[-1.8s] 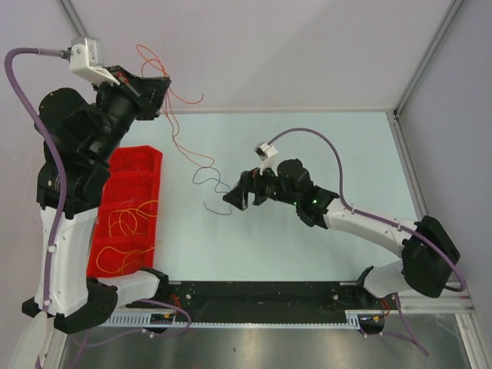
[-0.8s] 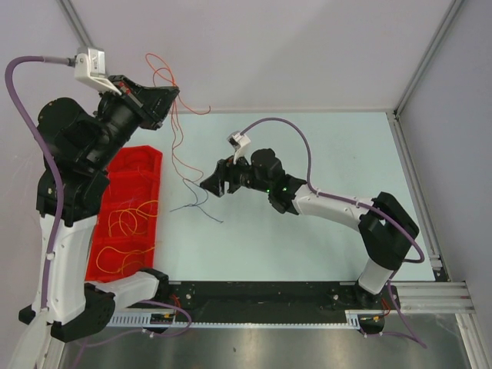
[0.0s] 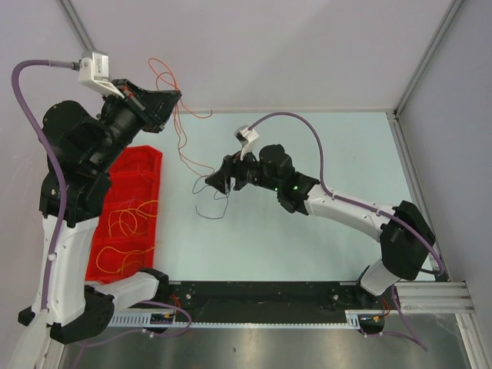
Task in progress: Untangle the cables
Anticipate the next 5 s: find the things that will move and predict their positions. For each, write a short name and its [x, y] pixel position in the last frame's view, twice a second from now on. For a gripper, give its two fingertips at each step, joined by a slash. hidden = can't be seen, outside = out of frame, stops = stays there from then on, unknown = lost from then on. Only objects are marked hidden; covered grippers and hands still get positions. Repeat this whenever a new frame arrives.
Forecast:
orange cable: [181, 117] [179, 116] [162, 107] [140, 101] [121, 124] [120, 142] [122, 156] [127, 165] [131, 172] [134, 178] [134, 180]
dark blue cable: [212, 196] [216, 196] [225, 181] [254, 167] [291, 181] [289, 195] [279, 204] [274, 206] [272, 205] [269, 203] [267, 201]
robot's left gripper: [178, 91]/[178, 91] [180, 91]/[180, 91] [173, 85]/[173, 85] [112, 70]/[112, 70] [108, 88]/[108, 88] [123, 128]/[123, 128] [113, 135]/[113, 135] [120, 154]/[120, 154] [122, 161]/[122, 161] [119, 167]/[119, 167] [118, 179]/[126, 174]
robot's right gripper: [206, 180]/[219, 171] [206, 184]/[218, 176] [214, 189]/[214, 189] [298, 183]/[298, 183] [304, 180]/[304, 180] [291, 191]/[291, 191] [279, 206]/[279, 206] [271, 214]/[271, 214] stops

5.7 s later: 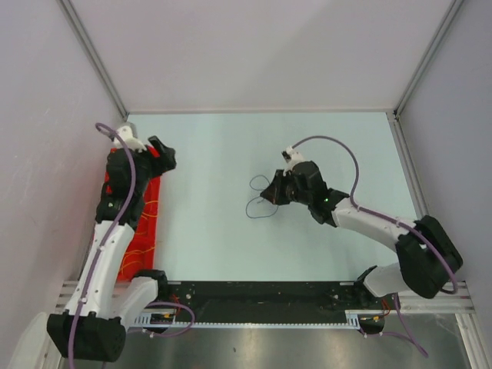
dark blue cable: [262, 197] [255, 173] [256, 174] [257, 175] [253, 171] hidden hidden [129, 137] [132, 134] [132, 141] [132, 154]
robot's left gripper: [152, 157]/[173, 150] [230, 192]/[243, 198] [259, 194]/[271, 204] [278, 194]/[278, 194] [225, 169]/[225, 169] [149, 155]/[149, 155] [130, 136]/[130, 136] [136, 120]/[136, 120] [141, 115]/[141, 115] [137, 120]/[137, 120] [140, 135]/[140, 135]
robot's right gripper: [262, 195]/[262, 195] [256, 169]/[256, 169] [256, 170]/[256, 170] [264, 169]/[264, 169] [262, 174]/[288, 169] [259, 193]/[284, 188] [261, 229]/[284, 222] [263, 236]/[285, 230] [258, 236]/[278, 227] [258, 219]/[280, 209] [262, 222]/[285, 212]

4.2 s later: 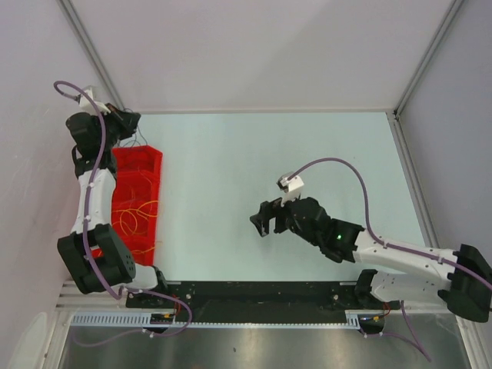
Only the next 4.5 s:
dark blue cable: [132, 135] [132, 148] [134, 156] [137, 157] stops
robot's left gripper: [139, 115]/[139, 115] [138, 126]/[138, 126] [142, 141]/[142, 141] [132, 148]/[148, 137] [125, 147]/[143, 135] [139, 135]/[161, 125] [168, 157]/[193, 154] [169, 197]/[192, 195] [171, 198]/[195, 197] [170, 194]/[194, 195]
robot's right gripper: [252, 218]/[273, 207] [261, 222]/[284, 211] [263, 223]/[285, 213] [264, 223]/[287, 213] [264, 223]/[287, 213] [268, 219]/[293, 210] [300, 192]/[330, 192] [349, 179]/[378, 188] [345, 190]/[371, 195] [346, 181]/[371, 185]

